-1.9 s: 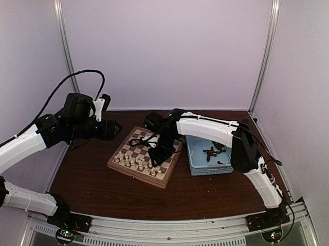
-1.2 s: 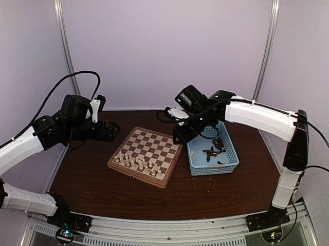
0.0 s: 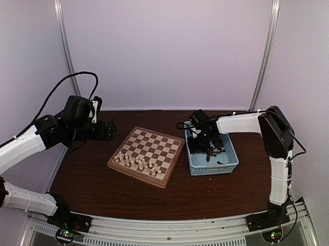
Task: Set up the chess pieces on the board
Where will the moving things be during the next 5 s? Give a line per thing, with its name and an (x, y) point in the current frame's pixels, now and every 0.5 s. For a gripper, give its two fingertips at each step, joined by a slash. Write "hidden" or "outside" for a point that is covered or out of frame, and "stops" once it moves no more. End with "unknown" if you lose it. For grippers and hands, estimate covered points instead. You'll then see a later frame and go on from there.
white chess pawn: hidden hidden (196, 138) (183, 137) (171, 136) hidden hidden hidden (167, 135) stops
robot's left gripper: (95, 127)/(116, 129) (96, 127)/(116, 129) (111, 130)/(128, 132) (141, 135)/(154, 136) (161, 137)/(173, 143) (161, 131)/(171, 135) (163, 131)/(172, 135) (163, 135)/(172, 139) (159, 136)/(168, 141) (163, 133)/(169, 136) (164, 133)/(172, 137)
robot's right gripper: (189, 151)/(194, 151) (191, 152)/(194, 152) (195, 135)/(197, 135) (181, 132)/(183, 132) (170, 133)/(171, 135) (167, 134)/(168, 136) stops

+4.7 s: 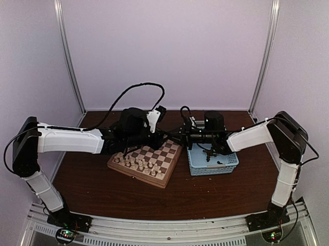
robot's left gripper: (165, 133)/(170, 135) (165, 134)/(170, 137) (165, 136)/(167, 137) (164, 141)/(165, 142) (165, 149)/(167, 150) (163, 163)/(164, 164) (162, 167)/(163, 168) (163, 167)/(164, 168) (162, 169)/(164, 170) (160, 170)/(162, 172) (160, 167)/(165, 171)
robot's right gripper: (167, 134)/(167, 137) (166, 133)/(167, 135) (167, 133)/(167, 135) (176, 131)/(178, 139) (201, 125)/(208, 130) (226, 130)/(237, 129) (230, 131)/(241, 129) stops

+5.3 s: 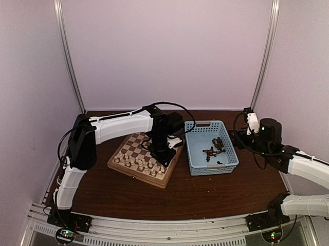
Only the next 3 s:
robot's left gripper: (162, 164)/(167, 167) (156, 144)/(162, 148) (133, 136)/(146, 143) (95, 129)/(115, 132) (86, 130)/(105, 135) (72, 138)/(91, 140) (76, 141)/(93, 144)
robot's right gripper: (229, 131)/(241, 129) (224, 134)/(237, 132) (230, 146)/(242, 145) (241, 122)/(256, 123) (245, 132)/(263, 130) (245, 137)/(262, 136) (242, 135)/(259, 133)

